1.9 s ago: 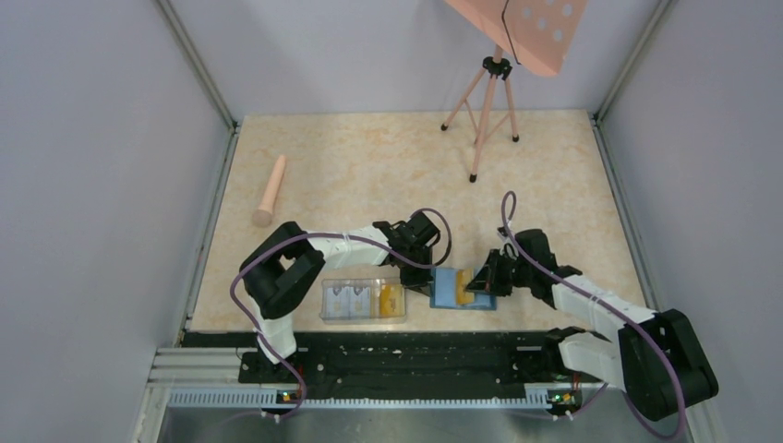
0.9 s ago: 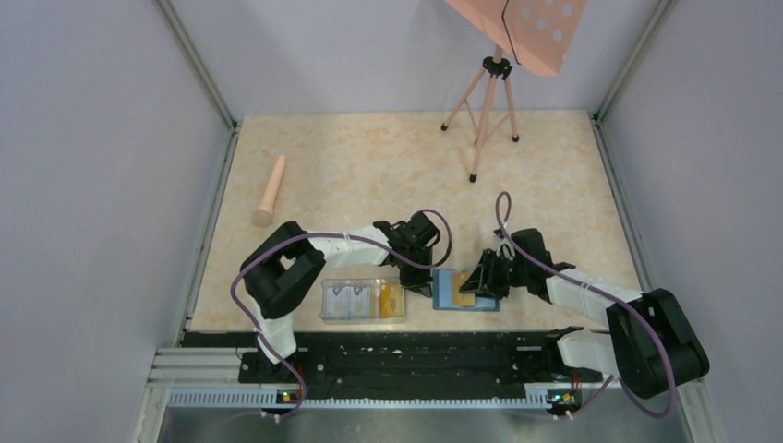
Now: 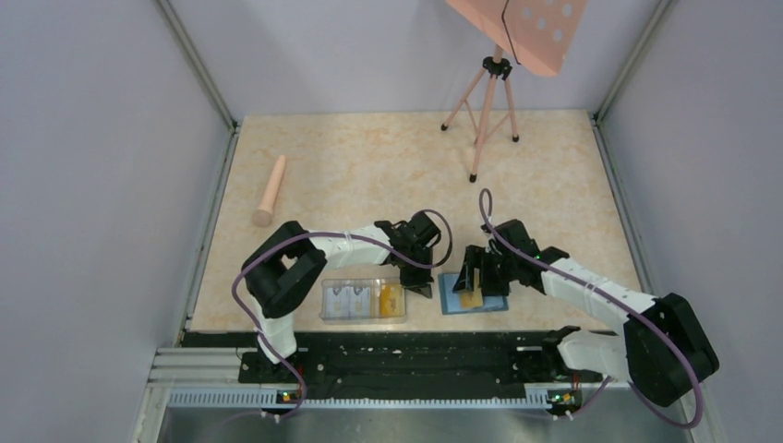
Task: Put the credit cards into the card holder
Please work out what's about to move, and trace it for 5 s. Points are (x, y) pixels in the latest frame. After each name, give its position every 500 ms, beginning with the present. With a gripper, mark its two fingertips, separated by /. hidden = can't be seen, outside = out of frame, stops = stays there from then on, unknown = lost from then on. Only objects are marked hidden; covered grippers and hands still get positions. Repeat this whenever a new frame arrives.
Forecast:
gold credit card: (471, 291) (459, 293) stops
robot's left gripper: (430, 296)/(430, 296) (432, 296)/(432, 296) (435, 297)/(435, 297) (430, 291)/(435, 291) (422, 262)/(436, 262) (369, 271)/(381, 265) (333, 288)/(345, 284) (319, 294)/(332, 290) (305, 290)/(318, 285) stops
robot's right gripper: (455, 290)/(475, 293) (459, 292)/(469, 293) (457, 293)/(461, 293) (455, 294)/(468, 296) (449, 284)/(472, 287) (409, 285)/(429, 283) (355, 310)/(371, 305) (347, 311)/(360, 309) (337, 309)/(345, 308) (337, 309)/(338, 309) (330, 310)/(331, 310)

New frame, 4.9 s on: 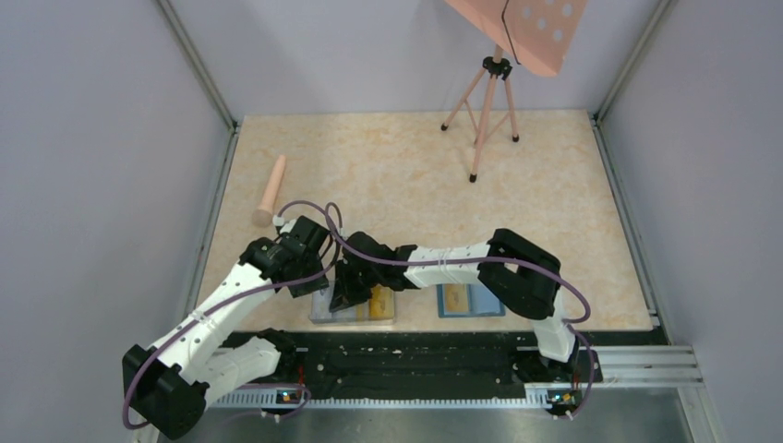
silver credit card: (346, 301) (346, 301) (345, 301) (353, 291) (399, 271) (423, 273) (423, 273) (419, 270) (405, 279) (399, 290) (413, 289)
robot's left gripper: (310, 290)/(321, 286) (311, 290)/(321, 287) (310, 287)/(320, 283) (310, 272)/(328, 266) (351, 263)/(367, 258) (394, 266)/(401, 262) (408, 271)/(413, 268) (418, 271)/(418, 271) (395, 275)/(395, 275) (402, 290)/(402, 290) (416, 286)/(416, 286)
robot's right gripper: (330, 310)/(331, 310) (321, 308)/(328, 308) (322, 310)/(323, 310) (330, 297)/(330, 297) (407, 281)/(407, 281) (429, 282)/(429, 282) (425, 278)/(425, 278) (424, 277)/(425, 280) (455, 281)/(477, 288) (484, 282)/(511, 292) (467, 289)/(487, 298)

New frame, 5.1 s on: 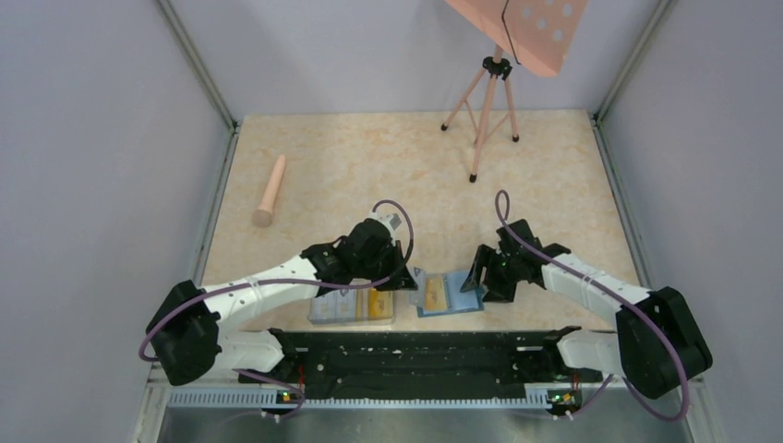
robot's right gripper: (462, 290)/(483, 298) (465, 281)/(489, 288) (457, 279)/(475, 283) (459, 287)/(474, 290) (469, 296)/(485, 299) (478, 298)/(493, 301) (484, 290)/(484, 290) (477, 299)/(477, 299) (481, 308)/(481, 308) (479, 314)/(492, 315) (485, 309)/(503, 310)

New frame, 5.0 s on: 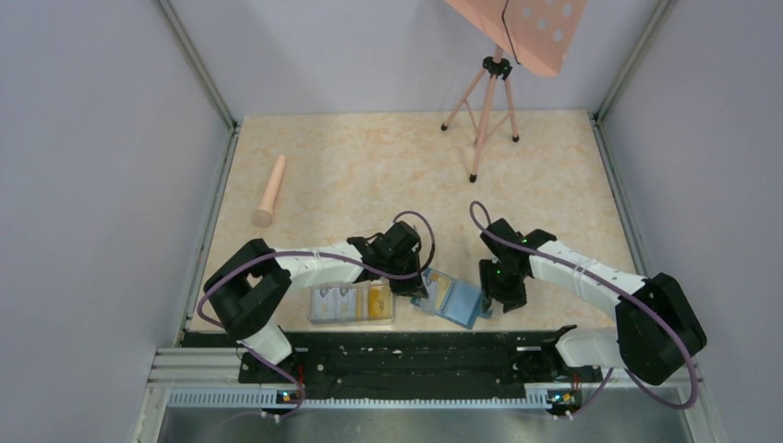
blue card holder: (449, 299) (445, 297) (436, 294) stops
gold credit card: (436, 291) (431, 291) (420, 291) (417, 291) stops
robot's right gripper: (485, 309)/(503, 310) (481, 310)/(482, 310) (474, 297)/(474, 297) (467, 285)/(480, 284) (466, 292)/(478, 293) (463, 292)/(472, 294) (463, 296)/(470, 298) stops

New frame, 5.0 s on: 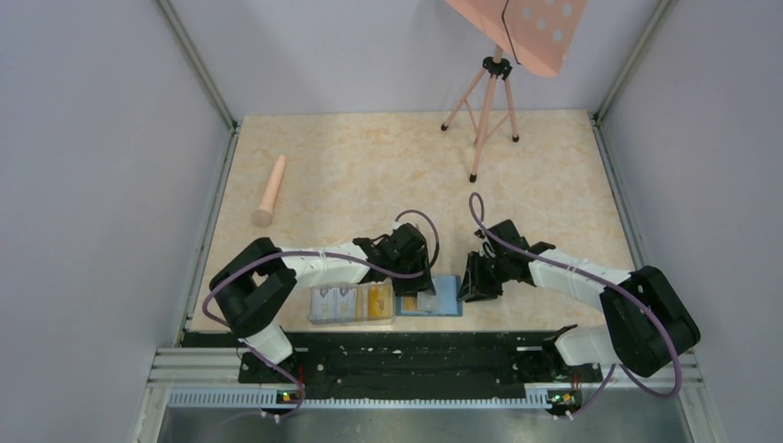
blue card holder: (429, 295) (429, 295) (429, 296) (431, 295) (439, 295) (443, 295) (443, 295) stops
gold credit card: (414, 294) (414, 294) (415, 295) (417, 295) (425, 292) (428, 292) (429, 292) (433, 292) (437, 292) (441, 294) hidden
silver credit card: (428, 294) (432, 294) (437, 295) (444, 294) (455, 294) (458, 295) stops
robot's left gripper: (420, 295)/(434, 292) (430, 295)/(443, 294) (422, 296)/(440, 296) (431, 298)/(443, 298) (446, 297)/(459, 297) (428, 288)/(446, 288) (412, 289)/(425, 288) (417, 292)/(424, 291) (426, 289)/(426, 289) (436, 290)/(444, 290) (454, 296)/(465, 296)
robot's right gripper: (458, 298)/(465, 299) (457, 298)/(464, 299) (456, 298)/(463, 299) (456, 298)/(462, 300) (465, 300)/(473, 302) (467, 292)/(482, 295) (459, 295)/(459, 295) (454, 296)/(454, 296) (452, 296)/(453, 296) (459, 276)/(459, 276) (473, 274)/(473, 274)

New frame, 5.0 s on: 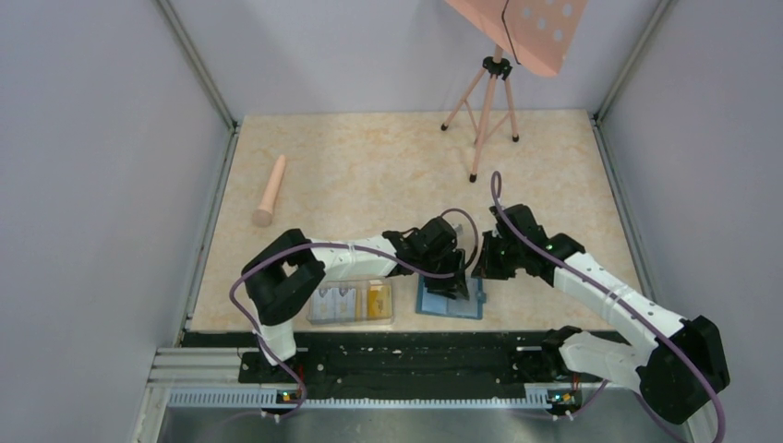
clear plastic tray of cards: (351, 301) (351, 301) (351, 301) (351, 301) (351, 301) (351, 301) (351, 301) (351, 301) (351, 302) (360, 302) (373, 301)
robot's left gripper: (456, 297)/(468, 297) (468, 298)/(480, 298) (463, 297)/(475, 297) (432, 286)/(443, 285) (429, 286)/(439, 285) (386, 268)/(395, 265) (324, 287)/(338, 282) (302, 297)/(316, 291) (306, 305)/(318, 301) (312, 307)/(319, 304) (334, 306)/(334, 306)
robot's right gripper: (473, 274)/(474, 274) (476, 278)/(476, 278) (471, 289)/(471, 289) (473, 296)/(473, 296) (469, 289)/(471, 289) (452, 285)/(459, 286) (392, 285)/(403, 283) (344, 303)/(356, 302) (325, 307)/(335, 306) (332, 305)/(344, 303) (356, 304)/(367, 302)

